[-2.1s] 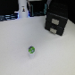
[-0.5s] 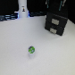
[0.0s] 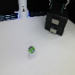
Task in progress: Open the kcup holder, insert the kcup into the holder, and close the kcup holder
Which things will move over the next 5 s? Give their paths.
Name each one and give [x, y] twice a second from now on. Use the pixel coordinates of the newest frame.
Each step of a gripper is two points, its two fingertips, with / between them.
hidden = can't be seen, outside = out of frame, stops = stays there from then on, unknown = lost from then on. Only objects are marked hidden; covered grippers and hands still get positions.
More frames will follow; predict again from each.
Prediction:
black k-cup drawer with silver handle: [56, 20] [56, 20] [56, 20] [56, 20] [56, 20] [56, 20] [56, 21] [56, 23] [55, 24] [55, 26] [54, 28]
robot gripper: [50, 9]/[61, 12] [52, 13]/[62, 17] [51, 20]/[61, 23] [51, 22]/[60, 26] [51, 23]/[59, 26] [51, 23]/[58, 26] [51, 25]/[58, 28] [50, 28]/[57, 31] [49, 31]/[57, 35] [47, 34]/[56, 38] [46, 37]/[56, 42]

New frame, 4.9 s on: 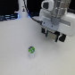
robot gripper: [46, 37]/[56, 42] [45, 37]/[56, 44] [41, 39]/[52, 48] [36, 41]/[46, 54] [31, 43]/[36, 59] [30, 46]/[33, 62] [30, 46]/[33, 61] [30, 46]/[32, 60] [30, 48]/[32, 62] [30, 48]/[32, 62] [31, 51]/[32, 59]

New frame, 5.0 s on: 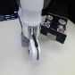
white k-cup with green lid: [32, 52] [35, 45] [38, 38] [45, 29] [52, 20] [57, 16] [59, 16] [57, 18] [56, 20] [55, 22] [55, 24]
robot gripper: [31, 51]/[32, 59] [33, 43]/[36, 52] [36, 35]/[40, 46] [42, 27]/[47, 34] [48, 19]/[55, 23] [53, 15]/[60, 18] [55, 15]/[62, 18] [54, 16]/[60, 19] [53, 19]/[59, 22] [52, 22]/[58, 24] [52, 21]/[61, 25]

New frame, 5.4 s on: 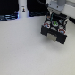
black k-cup drawer with silver handle: [54, 29] [54, 29] [54, 29] [54, 29] [54, 29] [54, 29] [54, 29] [55, 28] [55, 26] [56, 23] [56, 21]
robot gripper: [51, 21]/[63, 25] [49, 21]/[61, 25] [46, 21]/[60, 24] [44, 27]/[57, 33] [45, 35]/[59, 42] [44, 41]/[58, 44] [46, 42]/[58, 43] [48, 40]/[59, 40] [50, 36]/[60, 35] [51, 31]/[60, 30] [53, 26]/[60, 24]

